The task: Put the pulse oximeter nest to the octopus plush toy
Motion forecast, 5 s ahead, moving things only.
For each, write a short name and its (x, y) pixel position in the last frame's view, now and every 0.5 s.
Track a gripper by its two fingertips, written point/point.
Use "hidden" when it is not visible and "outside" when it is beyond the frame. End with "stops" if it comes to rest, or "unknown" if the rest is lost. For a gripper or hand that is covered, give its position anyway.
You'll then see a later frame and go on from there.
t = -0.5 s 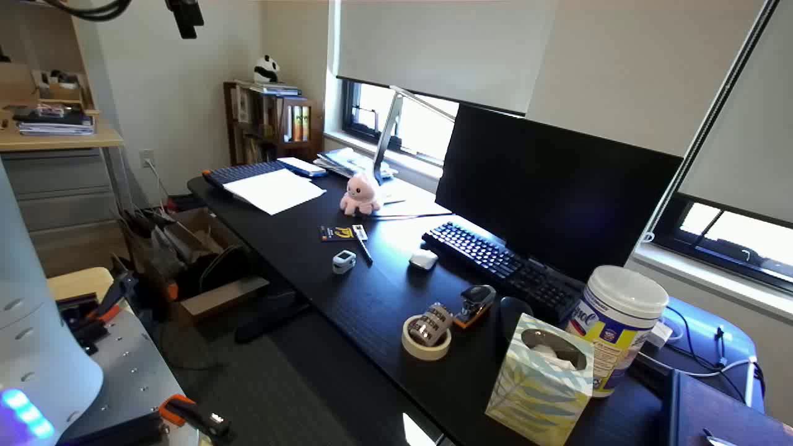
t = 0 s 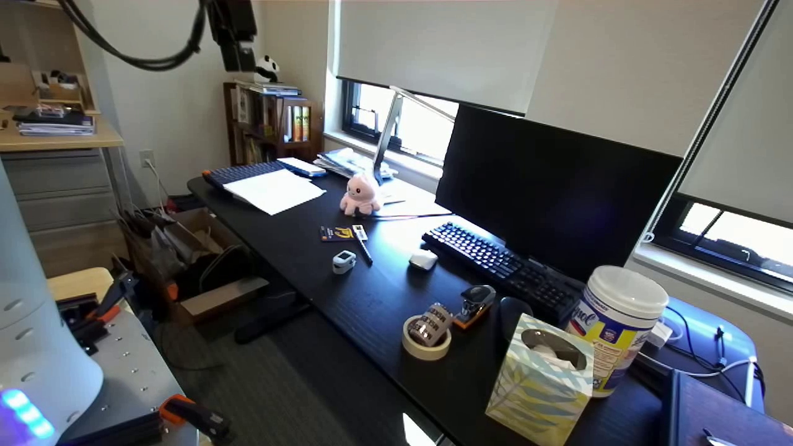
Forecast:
small white pulse oximeter: (343, 261) (343, 261) (343, 261) (343, 261) (343, 261) (343, 261) (343, 261) (343, 261) (343, 261) (347, 230) (352, 194)
gripper: (248, 70)/(234, 71) (301, 176)/(274, 164) (312, 216)/(286, 201) (328, 220)/(300, 206) (364, 252)/(335, 237) (368, 258)/(339, 246) (361, 258)/(335, 247) (367, 267)/(342, 255) (356, 263)/(341, 256) (349, 261)/(338, 256) (363, 201)/(350, 198)

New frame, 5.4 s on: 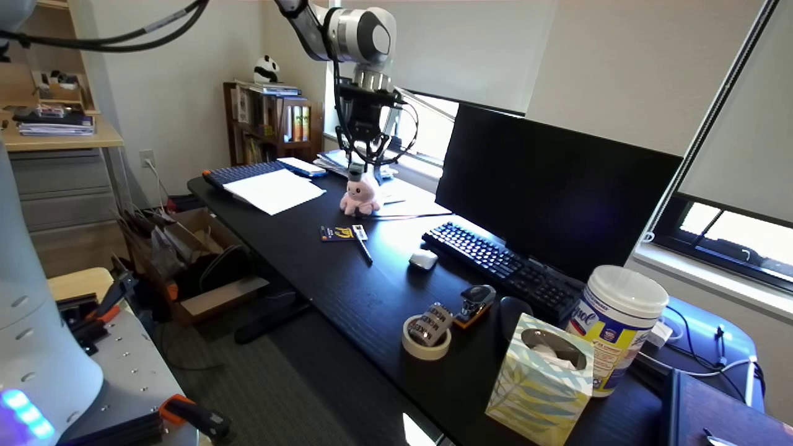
small white pulse oximeter: (356, 171) (363, 173) (363, 186) (365, 199) (368, 211) (373, 222) stops
gripper: (365, 172)/(351, 170) (371, 175)/(358, 172) (373, 188)/(361, 186) (373, 203)/(362, 201) (378, 208)/(368, 206) (381, 225)/(373, 220) (383, 223)/(376, 217) (380, 224)/(373, 219) (385, 223)/(370, 212) (389, 193)/(367, 186) (395, 167)/(372, 160)

